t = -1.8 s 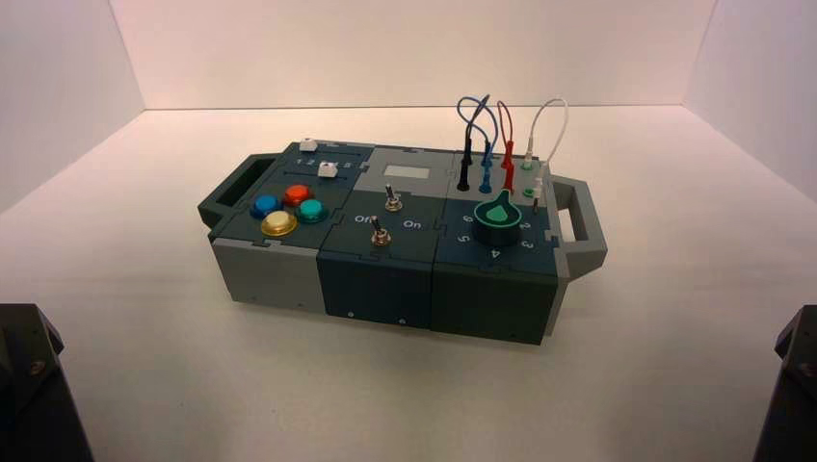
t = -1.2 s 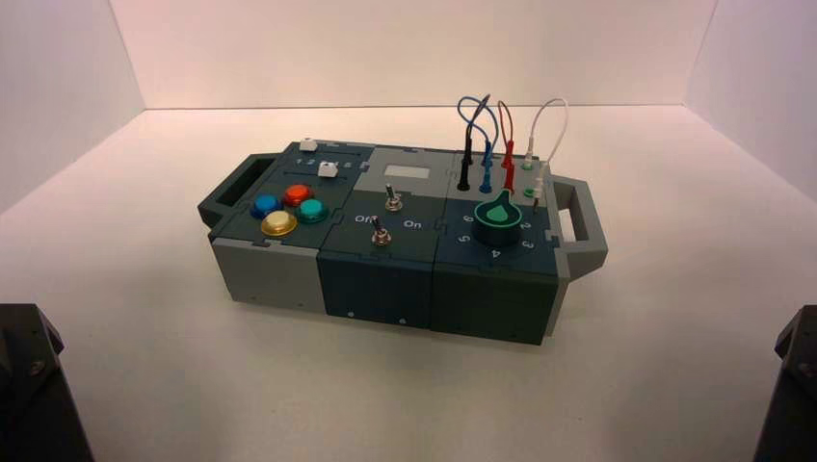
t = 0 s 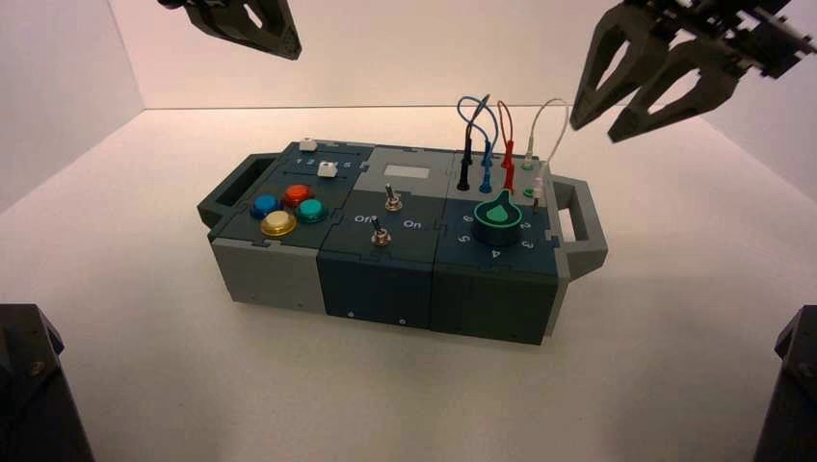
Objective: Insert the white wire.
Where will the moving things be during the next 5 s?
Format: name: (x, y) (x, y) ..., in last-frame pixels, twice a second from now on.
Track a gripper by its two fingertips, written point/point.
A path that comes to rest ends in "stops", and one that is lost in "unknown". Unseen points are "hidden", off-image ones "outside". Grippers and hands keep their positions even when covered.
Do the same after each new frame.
robot's right gripper: (564, 98)/(656, 131) (540, 137)/(629, 163) (514, 162)/(597, 180) (513, 171)/(583, 185) (516, 163)/(570, 175) (541, 164)/(549, 165) (546, 139)/(554, 140) (545, 142)/(553, 143) (544, 149)/(552, 150) stops

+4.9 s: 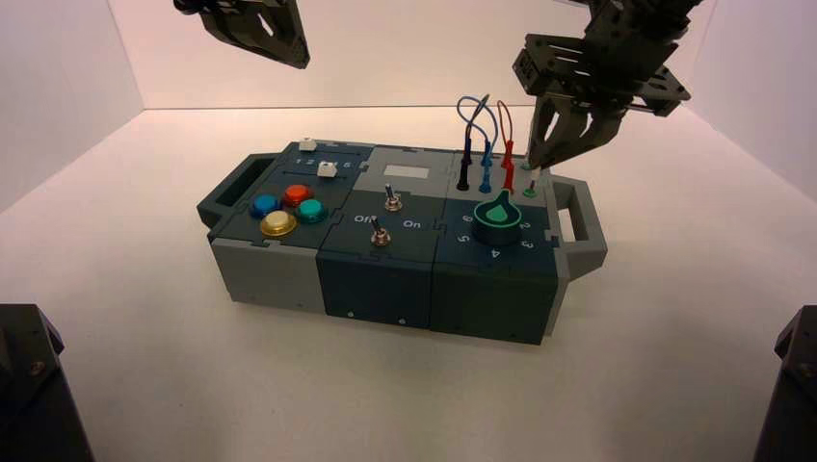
robot's right gripper: (541, 153)/(549, 153) (539, 153)/(547, 154) (544, 156)/(552, 157) (546, 159)/(554, 159) (539, 161)/(547, 162) (535, 163)/(543, 163) (539, 168)/(547, 168) (545, 174)/(553, 174) (557, 173)/(565, 173) (558, 154)/(566, 154) (550, 163)/(559, 163)

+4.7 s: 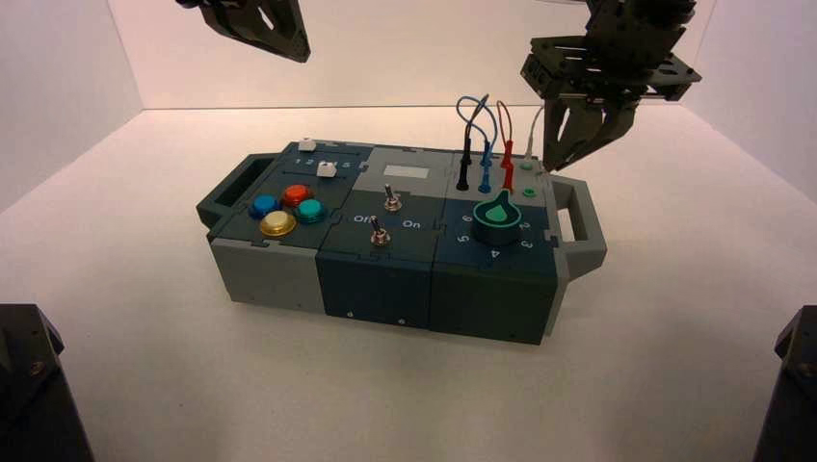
white wire: (548, 144) (544, 149) (543, 152) (539, 153) (526, 145) (517, 139) stops
grey control box with handles: (401, 236) (401, 236) (401, 236) (397, 236) (388, 228) stops
robot's left gripper: (299, 50)/(299, 50) (300, 46)/(300, 46) (299, 46)/(300, 46) (298, 45)/(298, 45) (294, 44)/(294, 44) (294, 42)/(294, 42) (293, 40)/(293, 40) (292, 38)/(292, 38) (289, 38)/(289, 38) (284, 31)/(284, 31) (272, 26)/(273, 26)
robot's right gripper: (557, 155)/(565, 154) (550, 169)/(558, 169) (549, 173)/(557, 173) (541, 176)/(550, 176) (529, 166)/(537, 166) (521, 157)/(529, 157) (515, 149)/(523, 148) (509, 159)/(517, 158) (506, 160)/(514, 160) (488, 140)/(530, 138) (514, 158)/(557, 154)

